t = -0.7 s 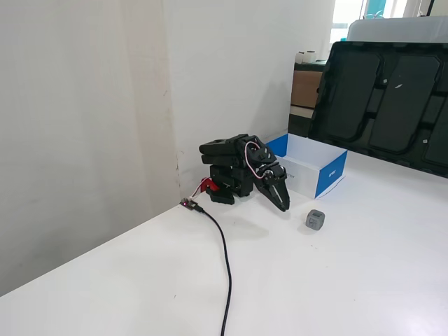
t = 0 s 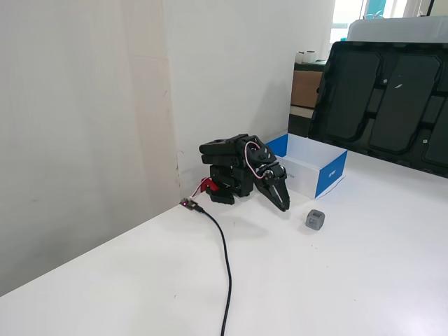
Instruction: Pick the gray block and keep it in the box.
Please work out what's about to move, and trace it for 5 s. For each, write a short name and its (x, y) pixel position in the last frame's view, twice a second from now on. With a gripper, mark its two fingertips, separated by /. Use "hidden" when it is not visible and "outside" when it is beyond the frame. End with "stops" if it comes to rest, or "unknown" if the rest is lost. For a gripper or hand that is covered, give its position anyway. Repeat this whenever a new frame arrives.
gray block: (315, 220) (315, 220) (315, 220) (315, 220) (315, 220) (315, 220) (318, 220) (322, 203) (325, 174) (328, 146) (308, 144)
black robot gripper: (284, 211)/(288, 209) (289, 204)/(293, 201) (294, 197)/(298, 194) (298, 201)/(309, 200) (303, 207)/(323, 208) (306, 214)/(328, 217) (311, 218)/(329, 220) (316, 203)/(331, 202) (319, 176)/(334, 173) (323, 149)/(337, 144) (302, 147)/(315, 141)

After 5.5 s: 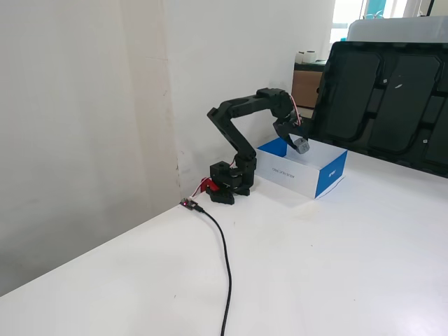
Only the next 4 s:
black robot gripper: (296, 149)/(307, 142) (302, 153)/(311, 147) (308, 156)/(314, 152) (309, 169)/(313, 166) (299, 194)/(304, 192) (291, 208)/(295, 205) (289, 209)/(293, 206) stops

